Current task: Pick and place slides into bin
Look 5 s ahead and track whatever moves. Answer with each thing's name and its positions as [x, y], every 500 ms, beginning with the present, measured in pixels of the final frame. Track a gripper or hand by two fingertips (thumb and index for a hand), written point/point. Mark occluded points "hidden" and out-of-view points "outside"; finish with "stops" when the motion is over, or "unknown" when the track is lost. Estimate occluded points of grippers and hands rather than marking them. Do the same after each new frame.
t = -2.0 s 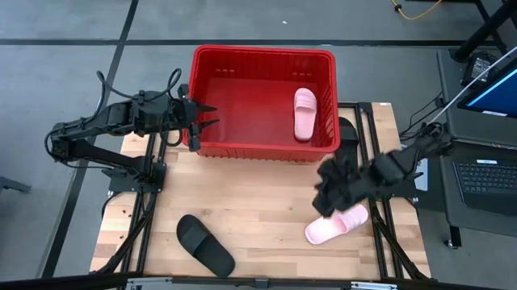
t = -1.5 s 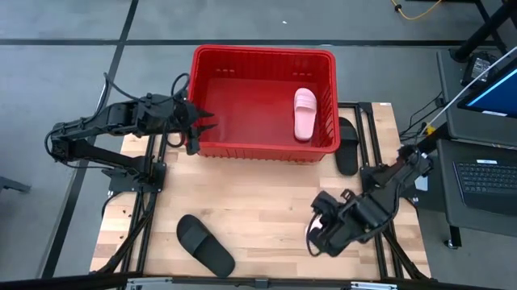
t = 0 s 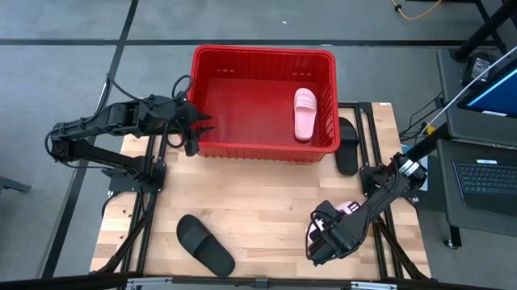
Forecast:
pink slide sandal: [336, 224] [336, 224] [336, 224] [335, 223] [323, 224] [301, 217] [287, 198] [279, 175] [280, 139] [283, 109] [278, 90]
robot's left gripper: [212, 119]/[214, 127] [211, 120]/[213, 128] [211, 120]/[213, 128] [211, 120]/[213, 128] [211, 120]/[213, 128] [212, 119]/[215, 128] [215, 131]/[216, 140] [219, 138]/[218, 148] [219, 133]/[219, 143] [217, 125]/[218, 134] [212, 128]/[213, 137]
robot's right gripper: [335, 222]/[339, 219] [339, 223]/[346, 219] [340, 220]/[347, 217] [344, 218]/[344, 218] [333, 220]/[334, 220] [310, 206]/[310, 206] [293, 182]/[294, 181] [286, 161]/[287, 161] [287, 124]/[287, 124] [289, 93]/[289, 92] [284, 71]/[285, 71]

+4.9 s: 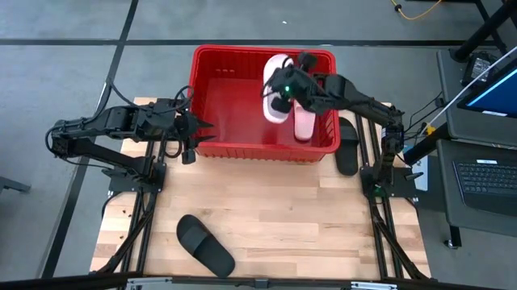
pink slide sandal: [278, 89] [276, 93] [277, 101] [279, 104] [280, 106] [282, 108] stops
robot's right gripper: [285, 73]/[285, 72] [282, 79]/[282, 78] [281, 89]/[281, 88] [282, 92]/[282, 91] [284, 95]/[284, 94] [284, 95]/[284, 95] [283, 99]/[283, 99] [285, 101]/[285, 101] [284, 103]/[285, 99] stops

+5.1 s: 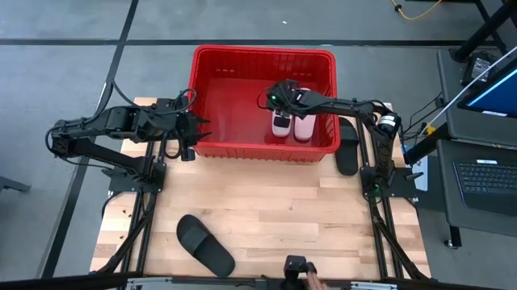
robot's left gripper: [210, 123]/[211, 132] [212, 127]/[212, 137] [212, 122]/[213, 131] [225, 132]/[225, 136] [227, 167]/[227, 167] [217, 201]/[217, 201] [204, 237]/[204, 237] [210, 234]/[210, 234] [202, 240]/[202, 240] [212, 251]/[212, 251] [218, 258]/[218, 258]
robot's right gripper: [280, 105]/[282, 97] [273, 93]/[274, 90] [277, 92]/[277, 91] [273, 124]/[273, 124] [278, 150]/[278, 150] [282, 165]/[282, 165] [282, 165]/[282, 165] [278, 179]/[278, 179] [278, 190]/[278, 190] [280, 190]/[280, 190] [280, 194]/[280, 194]

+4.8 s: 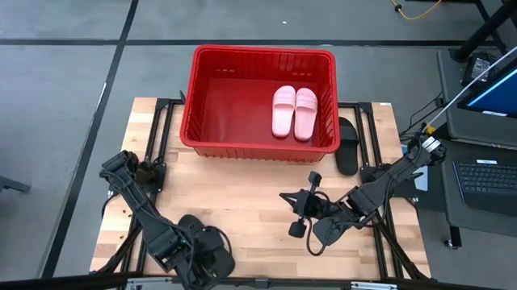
robot's left gripper: [215, 257]/[215, 257] [219, 257]/[219, 257] [222, 250]/[223, 256] [225, 242]/[228, 255] [221, 247]/[225, 258] [203, 243]/[210, 253] [193, 244]/[199, 254] [197, 239]/[204, 247] [196, 237]/[204, 244] [193, 239]/[200, 246] [197, 240]/[200, 243]

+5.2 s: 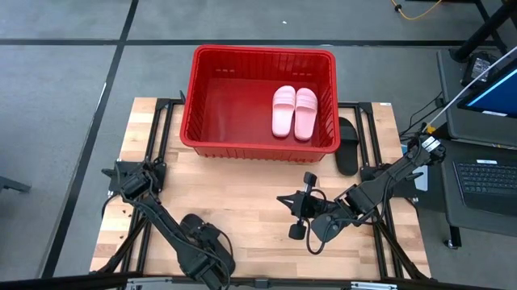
black slide sandal: [207, 245] [208, 246] [222, 250] [234, 244] [242, 235] [245, 208] [248, 165] [255, 122] [251, 95] [250, 91] [249, 87]
robot's left gripper: [198, 241]/[199, 242] [199, 241]/[200, 241] [206, 238]/[207, 238] [226, 234]/[227, 234] [237, 218]/[237, 218] [237, 190]/[238, 190] [242, 145]/[242, 145] [248, 105]/[249, 105] [244, 80]/[244, 80] [242, 73]/[242, 73] [243, 71]/[243, 71]
robot's right gripper: [278, 199]/[278, 199] [277, 199]/[277, 199] [277, 199]/[277, 199] [275, 200]/[275, 200] [281, 192]/[281, 192] [290, 177]/[290, 176] [289, 171]/[289, 170] [295, 131]/[296, 130] [304, 106]/[304, 106] [308, 97]/[308, 96] [308, 96]/[308, 96]

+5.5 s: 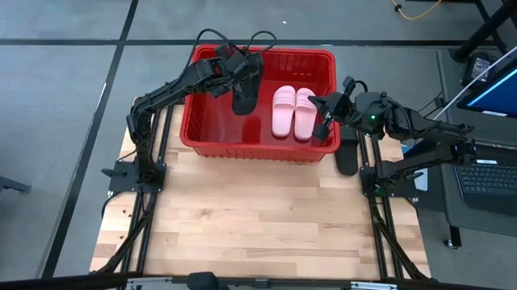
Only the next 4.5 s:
black slide sandal: [247, 83] [238, 89] [233, 95] [227, 97] [224, 94] [220, 94] [219, 102] [220, 101] [219, 103] [220, 106]
hand on the left: outside outside [196, 286]/[188, 272] [193, 280]/[186, 264] [189, 271]/[181, 256] [186, 268]/[178, 253] stops
robot's left gripper: [240, 67]/[240, 67] [232, 74]/[232, 74] [228, 81]/[228, 82] [224, 86]/[224, 86] [222, 83]/[222, 83] [218, 83]/[218, 83] [216, 91]/[216, 91] [218, 90]/[218, 90] [216, 91]/[217, 92] [217, 92]/[218, 96]

